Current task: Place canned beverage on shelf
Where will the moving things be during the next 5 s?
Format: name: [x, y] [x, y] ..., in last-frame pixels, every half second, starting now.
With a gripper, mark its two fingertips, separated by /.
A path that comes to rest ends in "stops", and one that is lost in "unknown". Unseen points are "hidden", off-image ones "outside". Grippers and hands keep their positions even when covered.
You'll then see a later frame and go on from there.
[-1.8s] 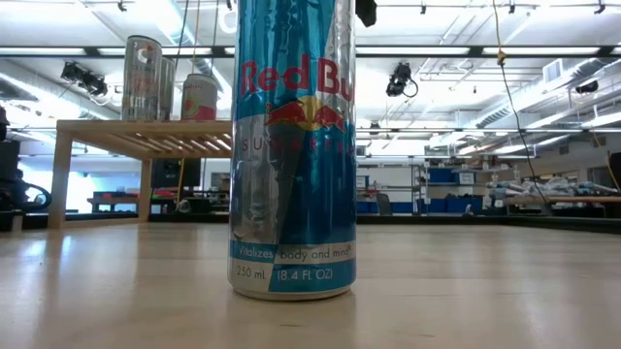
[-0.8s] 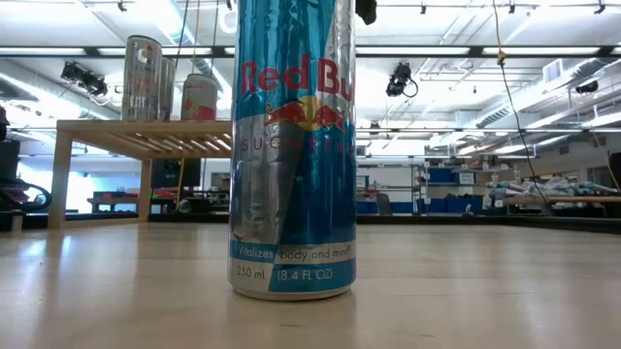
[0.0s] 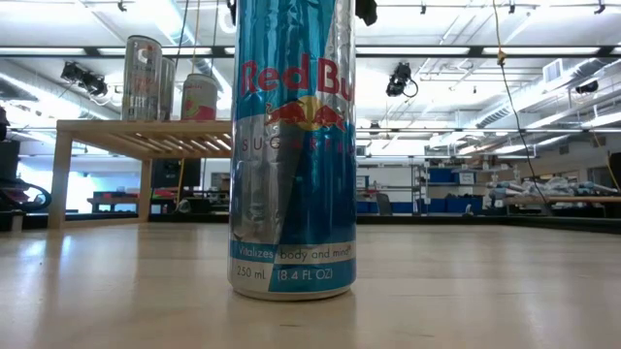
pink and white soda can: hidden hidden hidden hidden hidden hidden hidden hidden [378, 68] [460, 153] [514, 209]
robot's left gripper: [280, 33]/[282, 5] [290, 26]/outside [292, 23]/outside [295, 15]/outside [295, 14]/outside [295, 14]/outside [296, 9]/outside [297, 2]/outside [297, 3]/outside outside [290, 2]/outside
robot's right gripper: outside/[311, 6] outside/[312, 8] outside/[311, 8] outside outside outside outside outside outside outside outside/[359, 28]

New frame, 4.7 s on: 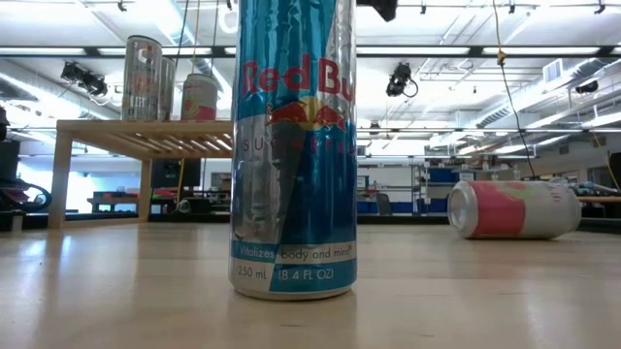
pink and white soda can: [514, 209] [513, 209] [512, 209] [512, 209] [512, 209] [512, 209] [512, 209] [513, 209] [514, 209] [511, 179] [497, 132]
robot's left gripper: outside [287, 5]/outside [284, 8]/outside [286, 7]/outside [285, 8]/outside [285, 8]/outside [285, 8]/outside [285, 8]/outside [290, 3]/outside [289, 7]/outside [286, 15]/outside
robot's right gripper: outside/[335, 1] outside/[359, 24] outside/[360, 21] outside [438, 44]/[426, 79] [501, 132]/[481, 146] [546, 189]/[520, 191] [556, 230]/[526, 225] [550, 233]/[533, 228] [552, 205]/[541, 203] [540, 124]/[529, 131]

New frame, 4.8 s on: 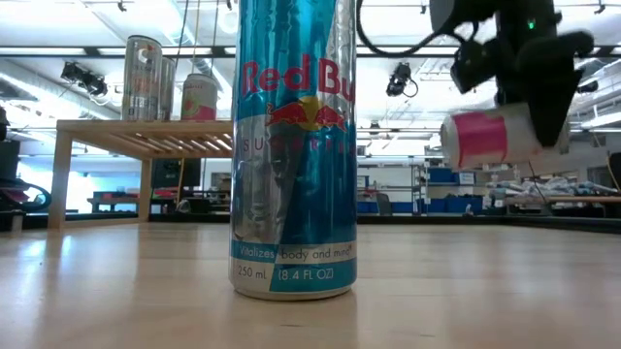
pink and white soda can: [505, 135] [485, 127] [466, 120] [450, 114] [450, 115] [449, 115] [450, 116] [452, 116] [454, 116] [441, 97] [429, 78]
robot's left gripper: [288, 13]/outside [286, 15]/[284, 0] [285, 16]/[284, 1] [293, 8]/outside outside outside [304, 10]/outside [300, 15]/outside [302, 14]/outside [303, 38]/outside [316, 79]/[329, 25]
robot's right gripper: [548, 146]/[535, 151] [528, 114]/[516, 124] [498, 124]/[484, 135] [490, 132]/[475, 142] [491, 132]/[474, 142] [490, 133]/[472, 142] [489, 135]/[470, 142] [490, 135]/[471, 142] [497, 135]/[476, 142] [494, 131]/[474, 139] [471, 101]/[455, 116]

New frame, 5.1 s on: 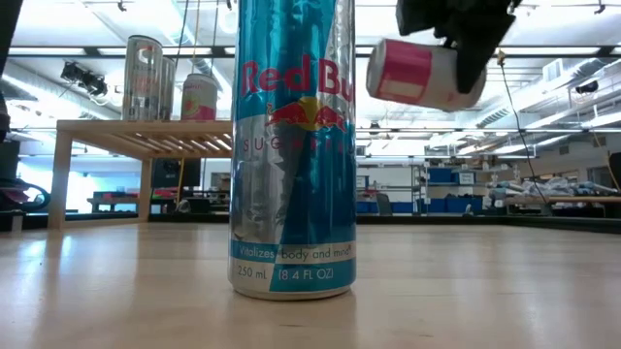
pink and white soda can: [426, 75] [412, 48] [423, 67] [424, 76] [412, 74] [400, 74] [395, 78] [392, 80] [391, 78] [392, 73] [385, 73]
robot's left gripper: [319, 79]/[331, 24] [353, 55]/outside [375, 50]/outside [374, 86]/[388, 21] [368, 108]/[382, 42] [364, 106]/[375, 27] [361, 108]/[373, 29] [359, 102]/[370, 31] [357, 98]/[365, 34] [355, 92]/[360, 22] [344, 89]/[347, 14]
robot's right gripper: [462, 94]/[448, 111] [448, 67]/[433, 94] [456, 71]/[438, 100] [473, 84]/[448, 111] [471, 110]/[443, 132] [446, 104]/[416, 122] [436, 111]/[405, 122] [436, 110]/[404, 121] [444, 102]/[408, 120] [434, 97]/[398, 117] [407, 96]/[379, 113]

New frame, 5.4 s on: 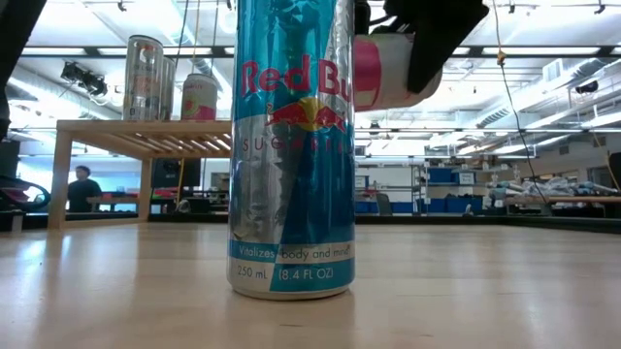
pink and white soda can: [378, 74] [373, 80] [372, 82] [369, 89] [367, 92] [369, 94] [368, 96] [365, 95] stops
robot's left gripper: [342, 89]/[345, 13] [341, 106]/[346, 42] [342, 112]/[347, 53] [344, 124]/[351, 78] [342, 129]/[352, 86] [348, 130]/[356, 89] [346, 128]/[357, 84] [342, 131]/[353, 88] [344, 132]/[350, 93] [345, 131]/[350, 93] [345, 128]/[348, 86]

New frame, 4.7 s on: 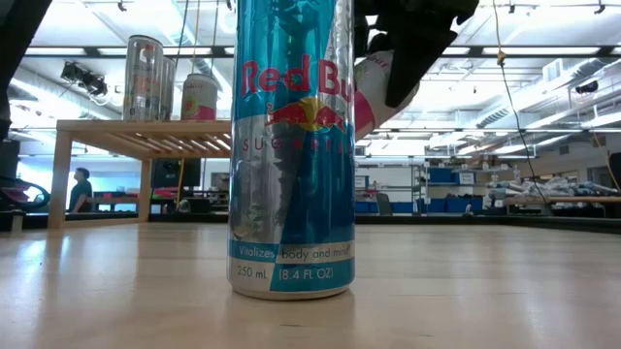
pink and white soda can: [364, 99] [362, 96] [361, 92] [361, 80] [362, 72] [362, 69] [361, 68] [357, 70] [359, 62] [350, 49] hidden
robot's left gripper: [345, 129]/[348, 88] [344, 129]/[349, 86] [341, 125]/[345, 79] [342, 107]/[330, 51] [341, 101]/[328, 44] [340, 98]/[327, 43] [344, 95]/[329, 41] [340, 101]/[325, 51] [342, 100]/[332, 54] [337, 78]/[337, 45] [296, 44]/[302, 15]
robot's right gripper: [387, 106]/[374, 112] [386, 108]/[372, 112] [384, 107]/[370, 111] [379, 88]/[365, 98] [378, 84]/[364, 96] [380, 81]/[365, 96] [393, 66]/[373, 84] [409, 48]/[388, 69] outside/[405, 20] outside/[412, 2] outside/[413, 2]

